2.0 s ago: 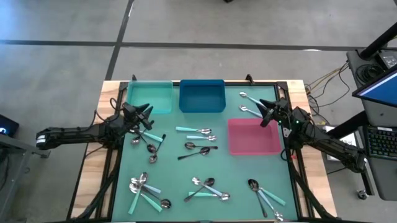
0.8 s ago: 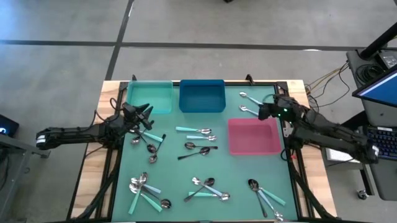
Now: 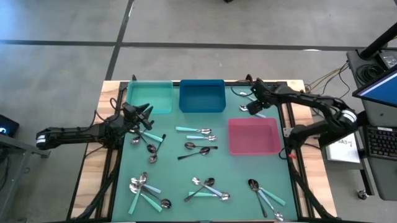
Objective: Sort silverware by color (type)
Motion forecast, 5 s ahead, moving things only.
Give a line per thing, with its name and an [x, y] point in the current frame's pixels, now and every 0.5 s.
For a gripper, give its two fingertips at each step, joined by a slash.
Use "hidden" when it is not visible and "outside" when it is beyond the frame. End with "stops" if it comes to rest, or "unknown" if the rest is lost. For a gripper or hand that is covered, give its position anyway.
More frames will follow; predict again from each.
light blue handled spoon: [252, 99] [252, 99] [253, 96] [254, 92] [249, 105] [242, 126] [243, 137] [244, 144] stops
robot's right gripper: [258, 105]/[263, 103] [255, 102]/[259, 100] [253, 105]/[257, 102] [254, 102]/[255, 101] [246, 102]/[247, 102] [247, 134]/[247, 133] [249, 141]/[252, 137] [246, 111]/[250, 107] [249, 112]/[252, 109] [251, 113]/[254, 110] [253, 116]/[255, 113]

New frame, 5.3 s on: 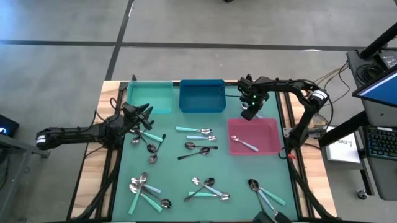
light blue handled spoon: [251, 111] [246, 95] [242, 118] [245, 132] [248, 136] [251, 137] stops
mint handled spoon: [194, 130] [194, 130] [194, 130] [194, 130] [194, 130] [194, 130] [194, 130] [194, 128] [194, 121] [204, 96] [205, 99]
robot's right gripper: [253, 113]/[254, 113] [244, 96]/[244, 95] [240, 124]/[240, 123] [247, 134]/[247, 134] [241, 134]/[243, 131] [215, 132]/[217, 128] [198, 131]/[199, 127] [199, 130]/[200, 127] [200, 125]/[200, 125] [211, 94]/[211, 94] [213, 95]/[213, 95]

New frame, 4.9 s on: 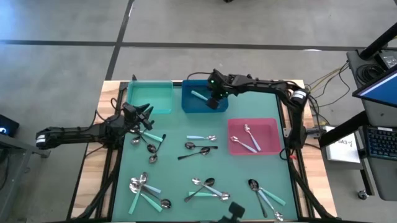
robot's right gripper: [213, 95]/[213, 95] [202, 121]/[202, 121] [202, 136]/[202, 136] [201, 147]/[201, 147] [198, 155]/[198, 150] [197, 155]/[197, 152] [198, 153]/[197, 150] [196, 153]/[196, 150] [198, 155]/[198, 152] [198, 153]/[198, 153] [195, 150]/[195, 150]

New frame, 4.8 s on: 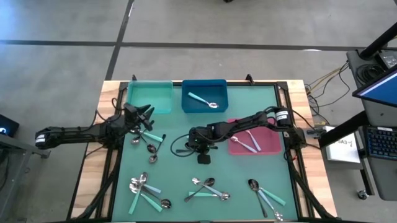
dark metal spoon: [193, 150] [190, 147] [189, 139] [189, 137] [189, 137] [188, 137] [189, 128] [186, 113] [183, 107] [181, 107] [179, 108]
robot's left gripper: [151, 106]/[154, 108] [155, 106]/[157, 110] [155, 103]/[157, 105] [154, 101]/[156, 102] [161, 106]/[162, 108] [166, 112]/[166, 114] [173, 118]/[174, 121] [175, 114]/[176, 117] [173, 106]/[176, 109] [171, 103]/[174, 105] [172, 104]/[172, 104]
robot's right gripper: [196, 151]/[196, 151] [193, 147]/[193, 147] [192, 138]/[192, 138] [192, 138]/[192, 138] [192, 138]/[192, 138] [192, 138]/[192, 138] [193, 130]/[193, 130] [190, 109]/[190, 109] [187, 107]/[187, 107] [184, 108]/[184, 108] [182, 107]/[182, 107]

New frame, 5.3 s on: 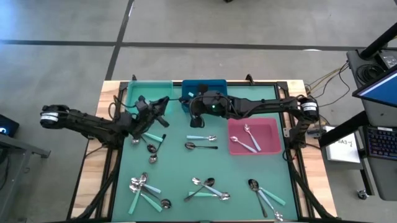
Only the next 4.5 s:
dark metal spoon: [174, 100] [143, 92] [148, 98] stops
light blue handled spoon: [202, 138] [202, 138] [202, 138] [202, 138] [202, 138] [202, 137] [201, 131] [197, 117] [195, 106] [201, 102]
robot's left gripper: [168, 96]/[168, 96] [150, 85]/[150, 85] [149, 93]/[151, 94] [178, 105]/[181, 110] [195, 127]/[196, 133] [195, 130]/[196, 136] [194, 134]/[194, 135] [194, 125]/[195, 127] [190, 107]/[191, 108] [198, 105]/[199, 106]
robot's right gripper: [184, 102]/[184, 99] [192, 100]/[194, 95] [195, 101]/[196, 96] [206, 103]/[208, 98] [221, 109]/[223, 104] [227, 112]/[229, 107] [228, 113]/[230, 108] [230, 115]/[231, 111] [213, 111]/[215, 108] [207, 105]/[209, 102]

